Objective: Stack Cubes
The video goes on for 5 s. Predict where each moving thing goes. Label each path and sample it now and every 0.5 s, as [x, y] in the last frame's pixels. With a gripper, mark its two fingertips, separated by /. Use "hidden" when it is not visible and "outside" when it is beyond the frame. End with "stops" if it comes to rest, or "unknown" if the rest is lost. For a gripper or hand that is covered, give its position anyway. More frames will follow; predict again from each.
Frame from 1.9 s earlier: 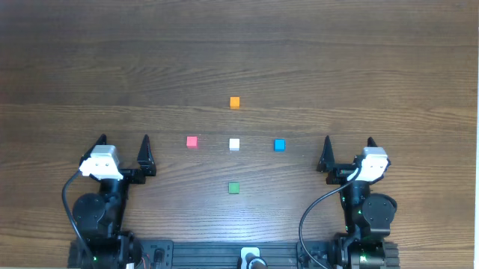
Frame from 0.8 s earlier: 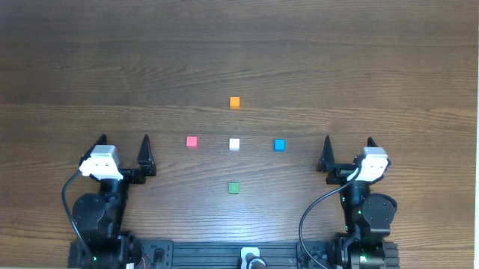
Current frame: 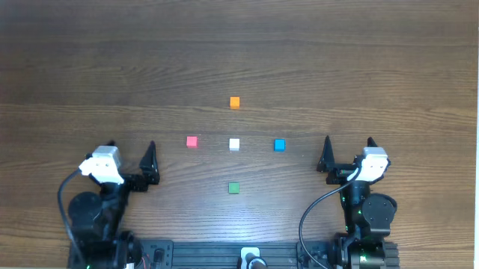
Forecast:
robot's left gripper: [117, 143]/[154, 143] [127, 119]/[164, 118] [179, 125]/[212, 126] [178, 136]/[210, 135] [180, 141]/[207, 140] [182, 141]/[204, 141] [188, 141]/[197, 141] [199, 133]/[206, 133] [227, 133]/[235, 133] [235, 137]/[242, 137] [234, 139]/[241, 139]

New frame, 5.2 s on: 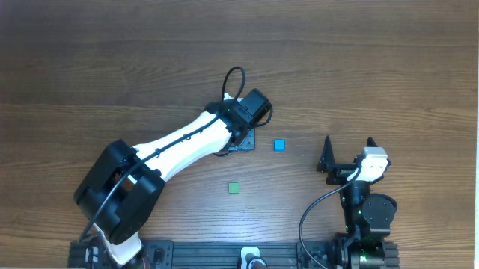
robot's left gripper: [234, 139]/[241, 139] [230, 139]/[246, 139] [226, 110]/[258, 107] [223, 96]/[252, 94] [226, 99]/[251, 97] [234, 102]/[245, 101] [236, 103]/[243, 102] [243, 100]/[251, 100] [233, 134]/[241, 134] stops

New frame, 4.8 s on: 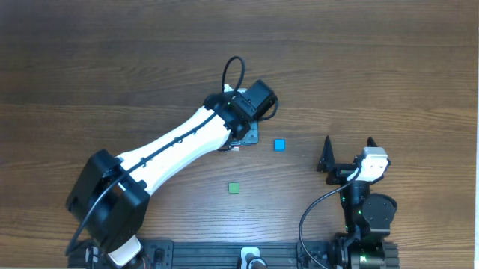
robot's left gripper: [236, 133]/[244, 132] [235, 135]/[243, 135] [234, 136]/[242, 135] [234, 136]/[242, 135] [233, 137]/[241, 136] [230, 136]/[247, 135] [201, 96]/[235, 85] [97, 66]/[134, 44] [91, 117]/[134, 114] [108, 134]/[146, 134] [105, 136]/[144, 134]

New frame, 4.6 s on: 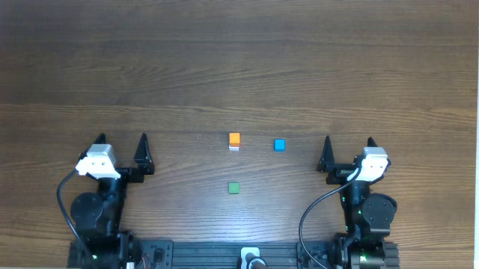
robot's right gripper: [328, 138]/[367, 139] [328, 138]/[367, 139] [328, 138]/[367, 139] [325, 135]/[364, 132] [325, 136]/[367, 125] [272, 128]/[308, 123] [225, 171]/[263, 165] [216, 178]/[252, 176] [223, 188]/[258, 186] [220, 191]/[254, 189] [222, 191]/[252, 189]

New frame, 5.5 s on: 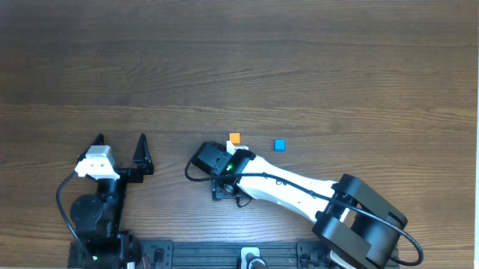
robot's right gripper: [223, 189]/[249, 188] [228, 190]/[244, 189] [231, 189]/[240, 188] [232, 189]/[238, 188] [231, 172]/[237, 171] [237, 133]/[244, 133] [234, 134]/[240, 133] [232, 136]/[238, 135] [231, 136]/[237, 136] [231, 137]/[237, 137] [226, 138]/[241, 136]

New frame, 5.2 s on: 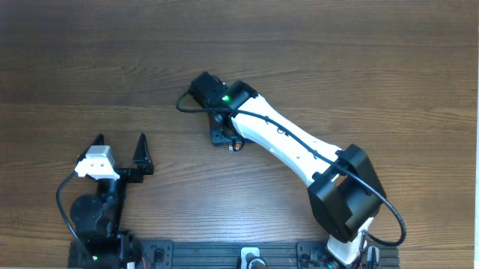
robot's right gripper: [224, 137]/[246, 135] [220, 131]/[257, 127] [260, 122]/[298, 124] [265, 145]/[299, 147] [265, 148]/[295, 150] [271, 148]/[288, 148] [276, 148]/[284, 148] [269, 131]/[276, 130] [241, 131]/[248, 130] [232, 133]/[239, 133] [231, 135]/[237, 134]

